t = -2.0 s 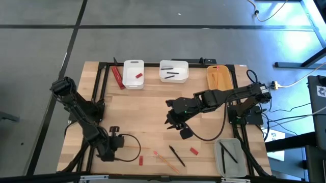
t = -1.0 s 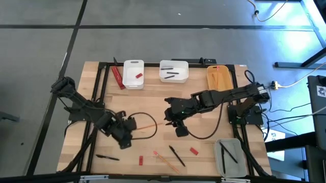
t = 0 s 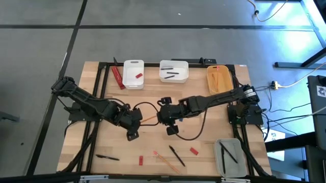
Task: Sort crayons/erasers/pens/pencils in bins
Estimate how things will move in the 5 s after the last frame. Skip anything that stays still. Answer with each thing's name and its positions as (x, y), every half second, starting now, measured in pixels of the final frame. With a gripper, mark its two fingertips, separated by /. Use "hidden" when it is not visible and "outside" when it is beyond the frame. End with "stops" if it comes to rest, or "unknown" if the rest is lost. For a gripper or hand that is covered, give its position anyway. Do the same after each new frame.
orange pencil with pink eraser: (152, 117) (153, 118) (153, 119) (153, 120) (153, 120) (153, 120) hidden hidden (203, 80) (217, 76) (220, 78)
robot's left gripper: (137, 124)/(137, 125) (136, 125)/(137, 125) (137, 125)/(137, 125) (137, 125)/(137, 125) (136, 125)/(137, 125) (137, 123)/(138, 126) (136, 122)/(137, 126) (139, 115)/(141, 118) (151, 110)/(152, 114) (164, 96)/(164, 101) (164, 88)/(165, 92)
robot's right gripper: (160, 120)/(160, 115) (158, 120)/(157, 116) (157, 120)/(156, 115) (157, 119)/(156, 115) (156, 120)/(156, 119) (156, 120)/(156, 119) (162, 117)/(162, 116) (180, 105)/(180, 104) (206, 82)/(207, 81) (221, 78)/(222, 78) (222, 81)/(223, 81)

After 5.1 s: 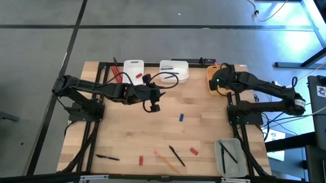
orange pencil with pink eraser: (220, 78) (220, 81) (218, 81) (216, 82) (215, 82) (215, 82) (215, 82) (214, 82) hidden hidden hidden
robot's left gripper: (164, 88)/(165, 92) (164, 88)/(165, 92) (164, 88)/(165, 92) (164, 88)/(165, 92) (164, 88)/(165, 92) (164, 88)/(165, 92) (164, 88)/(165, 92) (164, 88)/(165, 92) (164, 91)/(165, 96) (153, 92)/(154, 97) (151, 94)/(152, 99)
robot's right gripper: (221, 81)/(222, 80) (222, 82)/(223, 82) (222, 82)/(223, 82) (219, 83)/(220, 82) (218, 83)/(219, 82) (217, 82)/(219, 82) (217, 82)/(219, 82) (216, 80)/(220, 79) (214, 76)/(218, 74) (199, 94)/(201, 90) (210, 84)/(213, 81)

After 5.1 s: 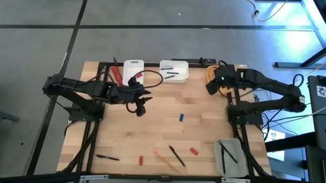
robot's left gripper: (151, 93)/(152, 98) (152, 91)/(153, 95) (152, 91)/(153, 95) (152, 91)/(153, 95) (152, 91)/(153, 95) (152, 91)/(153, 95) (152, 91)/(153, 95) (151, 92)/(152, 96) (148, 104)/(149, 109) (145, 110)/(146, 115) (145, 110)/(146, 115)
robot's right gripper: (210, 82)/(214, 79) (212, 79)/(217, 77) (214, 74)/(218, 72) (214, 74)/(218, 73) (213, 76)/(217, 74) (215, 73)/(219, 71) (213, 73)/(217, 70) (203, 95)/(203, 90) (194, 114)/(192, 108) (185, 115)/(184, 110) (183, 111)/(182, 104)

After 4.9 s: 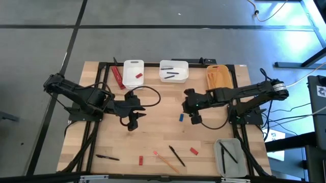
robot's right gripper: (183, 112)/(182, 105) (185, 116)/(182, 110) (184, 118)/(180, 114) (185, 120)/(181, 117) (184, 118)/(179, 115) (184, 119)/(180, 116) (184, 120)/(180, 116) (183, 120)/(179, 116) (183, 119)/(180, 116) (182, 119)/(181, 117) (176, 115)/(175, 115)

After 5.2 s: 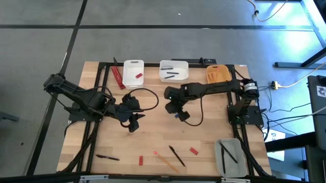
robot's left gripper: (144, 112)/(145, 115) (144, 111)/(145, 115) (154, 109)/(156, 113) (167, 106)/(168, 110) (173, 110)/(173, 114) (172, 110)/(173, 113) (172, 109)/(174, 113) (174, 107)/(175, 112) (179, 112)/(180, 116) stops
robot's right gripper: (171, 112)/(170, 112) (170, 106)/(170, 106) (183, 99)/(183, 99) (191, 101)/(191, 101) stops

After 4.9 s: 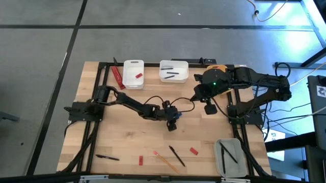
blue eraser: (178, 115) (178, 115) (178, 115) (178, 115) (179, 115) (179, 115) (178, 115) (177, 114) (174, 108) (170, 101) hidden
robot's left gripper: (178, 113)/(179, 118) (178, 113)/(179, 117) (178, 113)/(179, 118) (178, 114)/(179, 118) (178, 113)/(179, 118) (178, 114)/(179, 117) (177, 115)/(178, 116) (177, 114)/(177, 115) (175, 108)/(175, 110) (164, 95)/(165, 96) (145, 77)/(147, 78)
robot's right gripper: (190, 101)/(190, 101) (191, 101)/(190, 101) (191, 101)/(190, 101) (190, 101)/(190, 101) (190, 101)/(190, 101) (190, 101)/(190, 101) (190, 101)/(190, 101) (191, 101)/(190, 101) (191, 101)/(190, 101) (190, 96)/(190, 96) (185, 89)/(185, 88)

